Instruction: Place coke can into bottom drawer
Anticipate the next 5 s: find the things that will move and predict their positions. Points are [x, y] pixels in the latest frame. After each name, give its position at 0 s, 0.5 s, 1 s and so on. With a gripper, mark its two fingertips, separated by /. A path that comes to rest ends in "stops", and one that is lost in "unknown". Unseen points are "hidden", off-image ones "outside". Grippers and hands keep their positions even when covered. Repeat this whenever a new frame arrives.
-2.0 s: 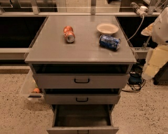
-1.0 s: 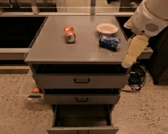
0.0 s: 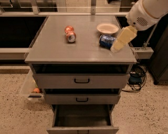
robot gripper: [113, 51]/[115, 40] [109, 42]/[111, 32] [107, 41]/[109, 32] [98, 43]/[101, 33] [85, 42]/[88, 33] [76, 42]/[80, 33] [74, 42]/[78, 33] [68, 42]/[72, 33] [64, 42]/[68, 33] [62, 42]/[66, 33] [62, 42]/[66, 33]

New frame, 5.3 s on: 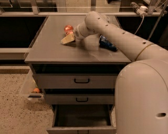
red coke can: [70, 33] [70, 33] [71, 32] [71, 32] [71, 31] [75, 25] [79, 19] [78, 22] [76, 27] [82, 35] [87, 44]
robot gripper: [61, 42]/[65, 33] [63, 41]/[66, 34] [64, 40]/[66, 34] [65, 39]/[67, 34] [66, 39]/[67, 33] [71, 33]/[72, 27] [75, 27]/[76, 21] [75, 30]/[75, 24] [74, 35]/[74, 28] [78, 42]/[78, 35] [82, 51]/[82, 43]

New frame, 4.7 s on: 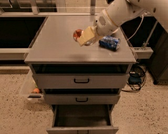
red coke can: [84, 37] [89, 48] [94, 59] [95, 64] [100, 80] [104, 91] [104, 96] [105, 98] [106, 102] [108, 106] [108, 109]
robot gripper: [79, 44]/[79, 37] [84, 55]/[84, 47] [88, 65]/[88, 57] [89, 71]/[89, 63] [95, 86]/[94, 78] [100, 97]/[99, 89] [100, 102]/[100, 95] [101, 104]/[101, 97] [103, 106]/[102, 103] [105, 109]/[103, 108] [106, 111]/[104, 112]

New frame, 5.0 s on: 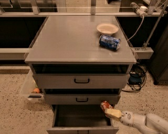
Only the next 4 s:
red coke can: [108, 109] [108, 111] [109, 114] [109, 117] [107, 117] [106, 118] [103, 118] stops
robot gripper: [106, 111]/[104, 112] [106, 112]/[105, 114] [106, 114]/[105, 118] [106, 116]/[105, 121] [104, 116]/[104, 122] [103, 116]/[103, 123] [100, 115]/[101, 122] stops

